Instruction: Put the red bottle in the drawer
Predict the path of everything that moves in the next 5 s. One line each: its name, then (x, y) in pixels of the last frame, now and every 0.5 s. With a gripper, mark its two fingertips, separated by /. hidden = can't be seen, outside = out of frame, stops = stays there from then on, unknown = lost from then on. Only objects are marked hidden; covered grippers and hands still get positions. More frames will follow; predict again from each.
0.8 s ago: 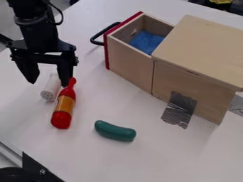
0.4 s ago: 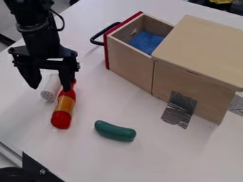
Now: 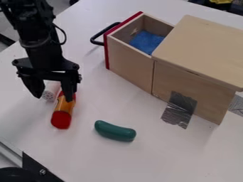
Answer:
red bottle with orange label: (65, 105) (64, 105) (63, 106) (61, 104) (59, 100) (56, 97) (80, 74) (130, 45) (157, 29) (154, 30) (151, 31)
white salt shaker: (51, 87) (51, 87) (51, 87) (47, 87) (39, 85) (32, 84) (21, 82) (7, 79) (0, 77) hidden hidden
black robot gripper: (38, 98)/(69, 101) (42, 103)/(73, 106) (46, 106)/(75, 108) (46, 106)/(75, 107) (46, 105)/(72, 105) (45, 104)/(70, 103) (70, 81)/(95, 78) (120, 54)/(145, 47) (147, 39)/(170, 28) (144, 41)/(168, 32) (142, 43)/(166, 36)

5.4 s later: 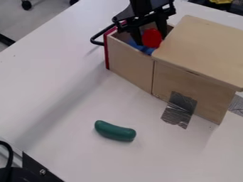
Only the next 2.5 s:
red bottle with orange label: (148, 33) (147, 35) (146, 38) (145, 40) stops
black robot gripper: (140, 45)/(164, 39) (135, 45)/(160, 38) (130, 45)/(157, 36) (126, 42)/(154, 33) (110, 35)/(142, 30) (85, 35)/(119, 33)

